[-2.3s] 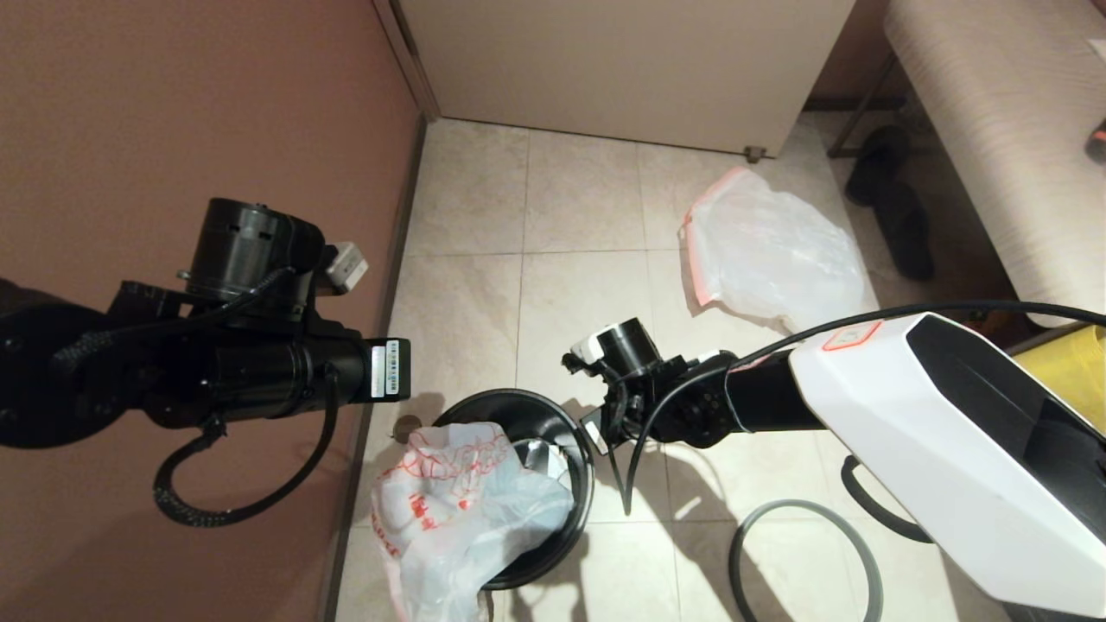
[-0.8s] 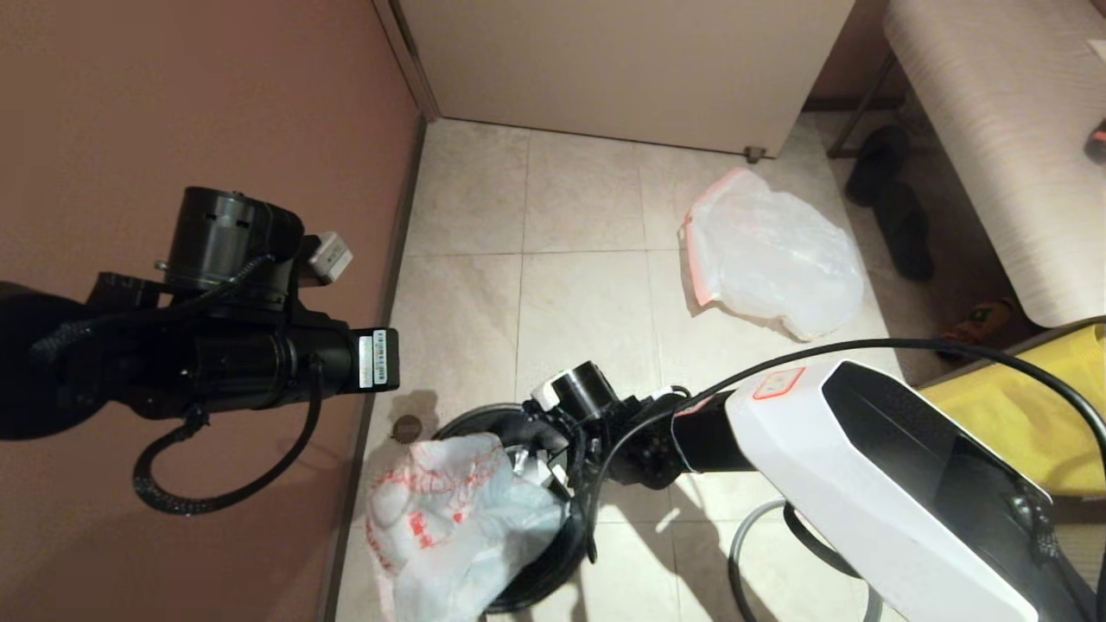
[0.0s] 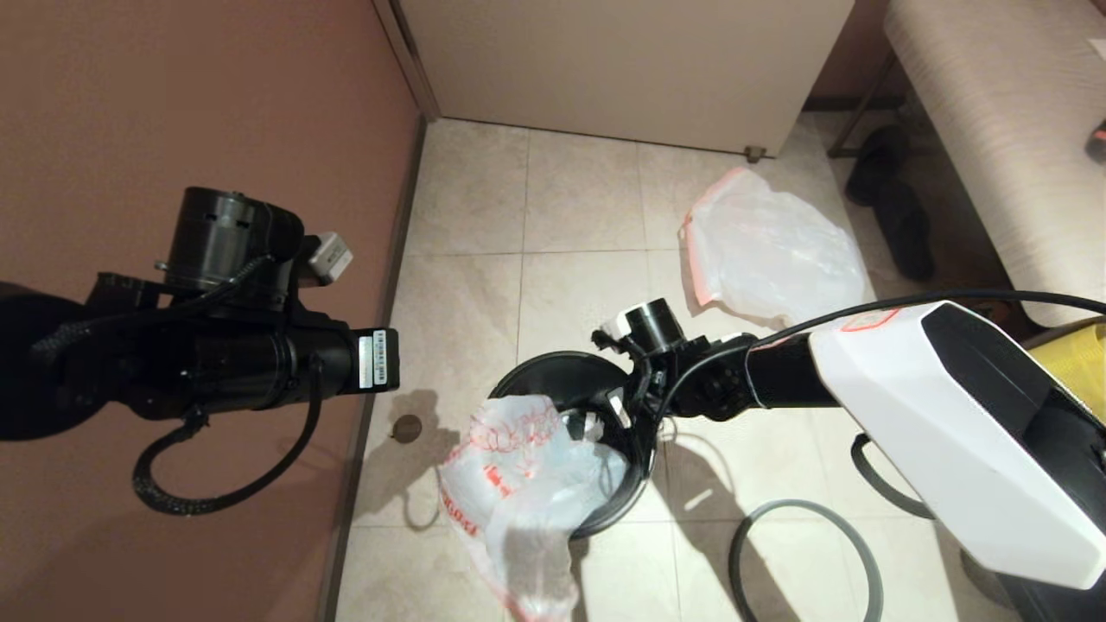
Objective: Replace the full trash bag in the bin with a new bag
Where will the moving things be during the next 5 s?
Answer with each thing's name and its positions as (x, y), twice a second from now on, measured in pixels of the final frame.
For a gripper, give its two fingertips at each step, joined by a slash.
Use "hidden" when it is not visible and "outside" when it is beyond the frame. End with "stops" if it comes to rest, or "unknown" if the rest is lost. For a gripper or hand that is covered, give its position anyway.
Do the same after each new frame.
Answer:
black trash bin: (569, 444) (601, 411) (617, 385) (623, 379) stops
white trash bag with red print: (527, 491) (541, 461) (563, 432) (567, 427) (567, 427) (567, 427) (567, 427) (567, 426) (570, 422) stops
robot's left gripper: (390, 362)/(391, 362) (396, 369)/(398, 369) (401, 378)/(403, 378) (407, 384)/(408, 384) (423, 425)/(425, 425) (475, 494)/(476, 494) (521, 513)/(522, 513) (538, 515)/(539, 516) (538, 475)/(539, 475) (566, 491)/(568, 491) (576, 448)/(577, 449)
robot's right gripper: (632, 390)/(637, 386) (669, 374)/(675, 371) (686, 346)/(691, 344) (671, 344)/(700, 329) (667, 353)/(719, 332) (729, 391)/(731, 391) (738, 365)/(740, 365) (747, 334)/(749, 333) (741, 330)/(742, 330) (715, 341)/(716, 341) (728, 331)/(729, 331)

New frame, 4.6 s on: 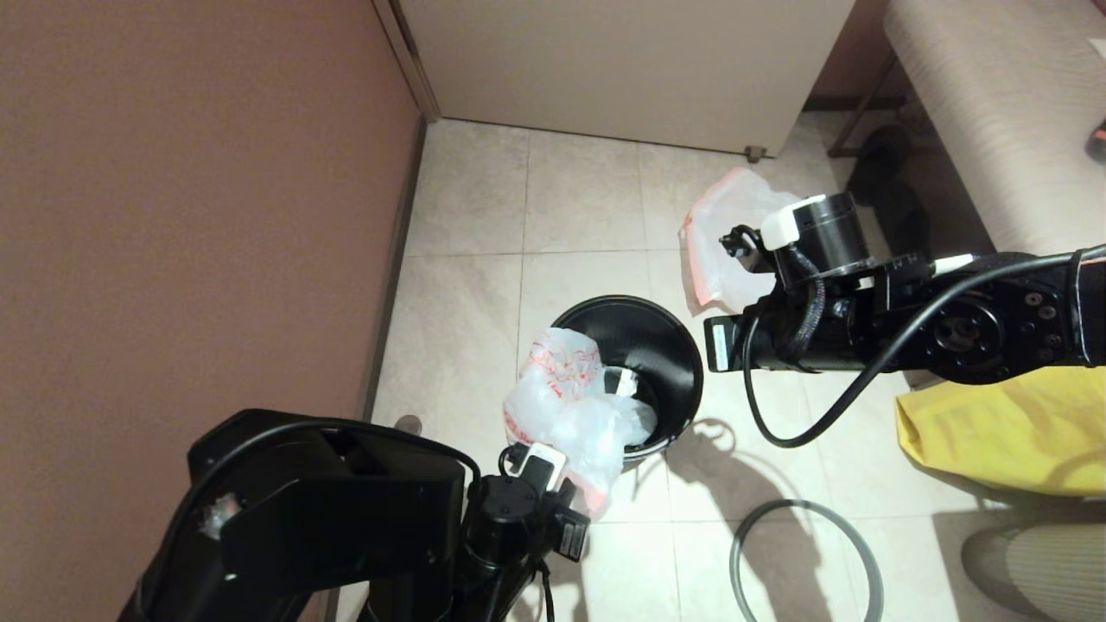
white trash bag with red print: (574, 420) (576, 416) (581, 415) (579, 404) (578, 399) (577, 396) (574, 392) stops
robot's left gripper: (569, 485)/(570, 485) (578, 436)/(580, 437) (583, 395)/(584, 395) (598, 305)/(599, 305) (599, 293)/(600, 293) (577, 352)/(578, 352) (518, 359)/(519, 359) (474, 370)/(475, 370) (453, 375)/(454, 375) (447, 369)/(448, 369) (445, 365)/(446, 366)
robot's right gripper: (715, 339)/(717, 339) (730, 331)/(731, 331) (741, 327)/(743, 327) (764, 321)/(766, 321) (770, 329)/(772, 329) (770, 332)/(771, 332) (737, 342)/(739, 341) (655, 314)/(656, 314) (582, 357)/(608, 348) (569, 375)/(622, 351) (582, 379)/(642, 349)

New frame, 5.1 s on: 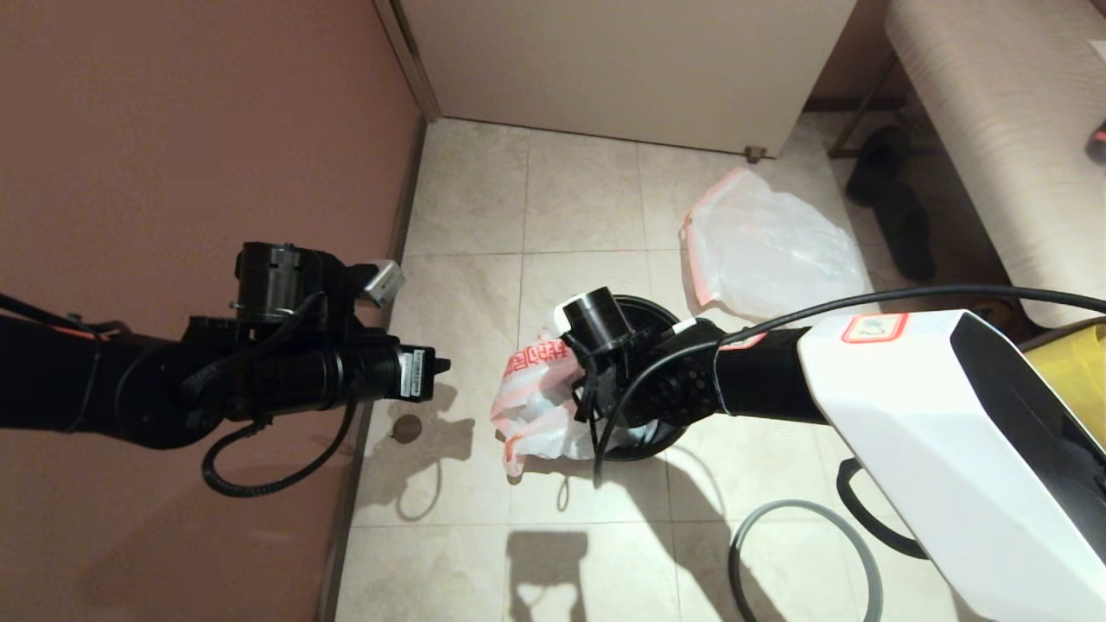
white trash bag with red print: (567, 396) (568, 393) (566, 396) (562, 399) (564, 396) (569, 392) (573, 389) (575, 387) (577, 384) (585, 378) (595, 371)
robot's left gripper: (444, 365)/(445, 365) (445, 365)/(446, 366) (450, 370)/(451, 370) (456, 376)/(457, 377) (459, 379)/(461, 379) (519, 415)/(520, 415) (515, 444)/(543, 439) (521, 436)/(565, 434) (531, 433)/(562, 437) (543, 439)/(544, 439) (543, 397)/(544, 397)
robot's right gripper: (589, 384)/(651, 352) (590, 355)/(658, 327) (587, 359)/(654, 333) (609, 377)/(655, 356) (640, 361)/(641, 360) (659, 344)/(660, 344) (664, 342)/(665, 342) (666, 331)/(668, 331) (667, 325)/(669, 325) (671, 321)/(673, 321) (715, 312)/(717, 312)

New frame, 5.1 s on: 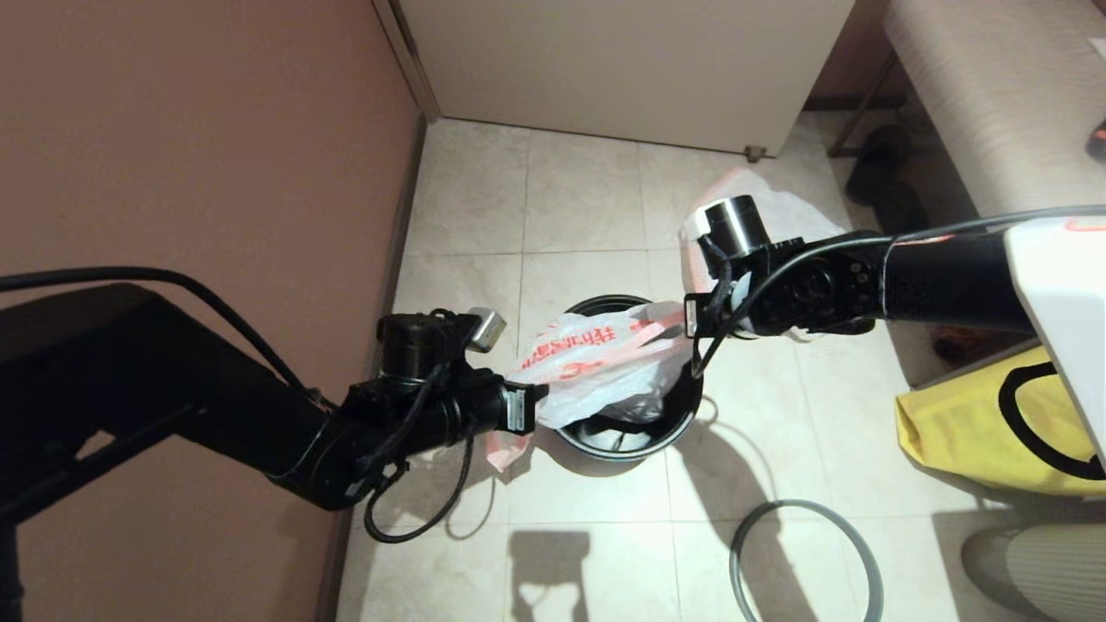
black trash bin: (624, 378) (624, 378) (620, 376) (607, 363) (599, 354) (598, 355) (598, 360) stops
white trash bag with red print: (596, 370) (600, 382) (598, 405) (592, 385) (586, 376) (584, 380) (585, 386) (587, 392) (586, 403) (579, 416) (575, 423)
robot's left gripper: (542, 389)/(544, 389) (567, 437)/(568, 438) (576, 498)/(577, 498) (562, 442)/(563, 443) (559, 443)/(560, 443) (559, 442)/(560, 442) (561, 446)/(562, 446) (566, 460)/(567, 461) (555, 489)/(556, 490) (562, 504)/(563, 505) (538, 543)/(538, 544)
robot's right gripper: (721, 314)/(722, 314) (727, 366)/(728, 366) (710, 398)/(711, 398) (699, 358)/(701, 358) (699, 365)/(700, 365) (690, 358)/(691, 359) (672, 371)/(705, 371) (674, 389)/(732, 386) (673, 385)/(739, 382) stops

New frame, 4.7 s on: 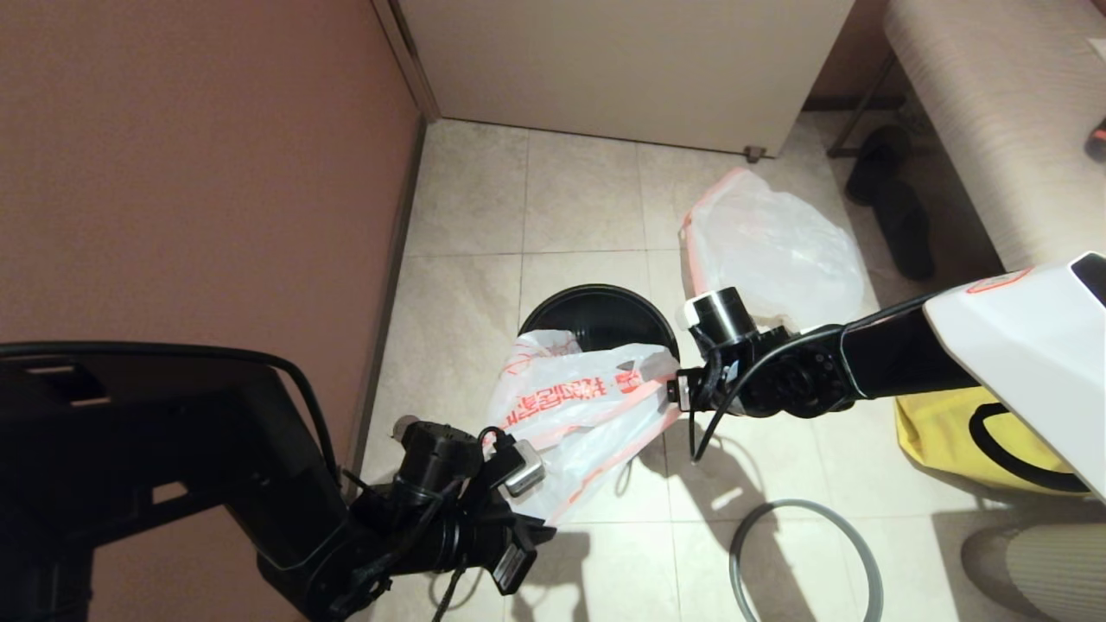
white trash bag with red print: (575, 422) (577, 423) (585, 422) (589, 426) (590, 420) (591, 414) stops
white trash bag with pink trim: (772, 254) (772, 254) (772, 254) (772, 255) (772, 257) (771, 260) (771, 279) (770, 294) stops
beige door: (622, 67) (622, 67) (622, 67) (625, 69) (637, 79) (649, 88) (655, 104) (655, 117) stops
robot's left gripper: (550, 529)/(550, 530) (548, 505)/(549, 506) (545, 478)/(573, 504) (546, 468)/(589, 514) (546, 465)/(596, 507) (534, 426)/(593, 452) (536, 390)/(603, 407) (541, 402)/(609, 423) (545, 402)/(614, 424) (543, 392)/(613, 413) (539, 382)/(611, 399)
robot's right gripper: (673, 387)/(744, 382) (666, 381)/(737, 376) (673, 371)/(744, 367) (674, 369)/(744, 365) (672, 365)/(745, 365) (667, 347)/(740, 350) (668, 370)/(743, 369) (671, 376)/(747, 374) (673, 378)/(753, 379) (677, 384)/(759, 385) (686, 389)/(770, 390)

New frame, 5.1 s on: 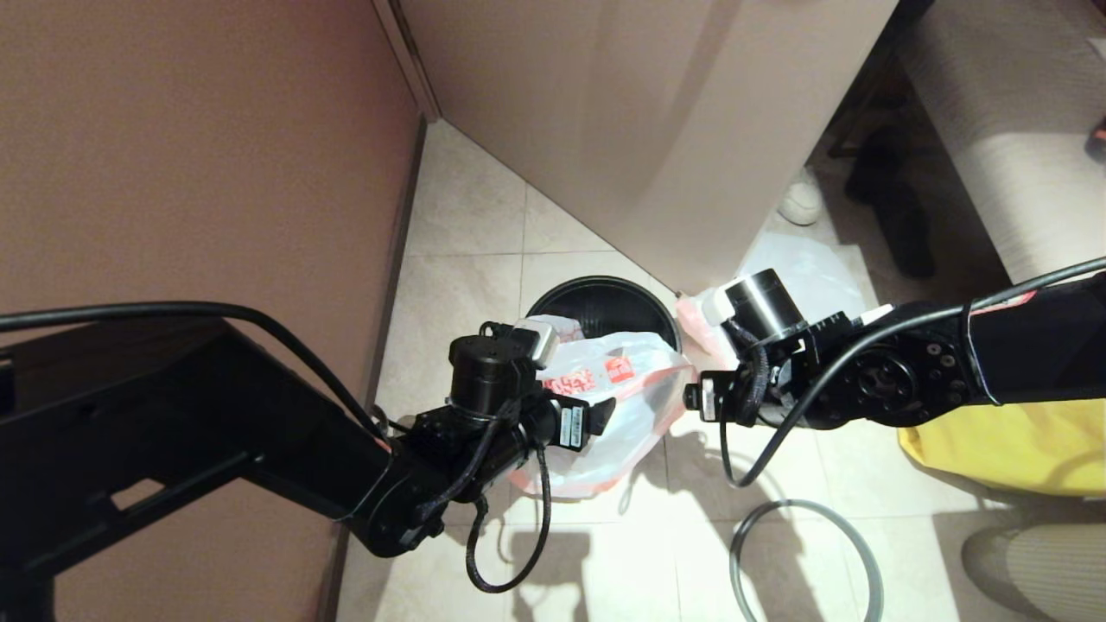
white trash bag with red print: (593, 406) (593, 406) (593, 406) (590, 406) (586, 406) (586, 404) (585, 399) (582, 385) stops
beige door: (653, 121) (653, 120) (656, 113) (657, 104) (655, 98) (651, 92) stops
robot's left gripper: (539, 384)/(611, 402) (550, 401)/(622, 423) (568, 417)/(602, 427) (586, 450)/(587, 451) (575, 417)/(576, 417) (574, 392)/(575, 392) (569, 337)/(570, 337) (563, 281)/(564, 281) (555, 254)/(556, 254) (555, 298)/(556, 299) (558, 328)/(559, 328)
robot's right gripper: (688, 394)/(772, 393) (693, 403)/(778, 402) (718, 409)/(750, 409) (720, 385)/(721, 385) (713, 378)/(715, 378) (712, 377)/(714, 377) (711, 364)/(712, 364) (706, 364)/(708, 364) (703, 355)/(705, 355) (708, 375)/(709, 375) (713, 383)/(714, 383)

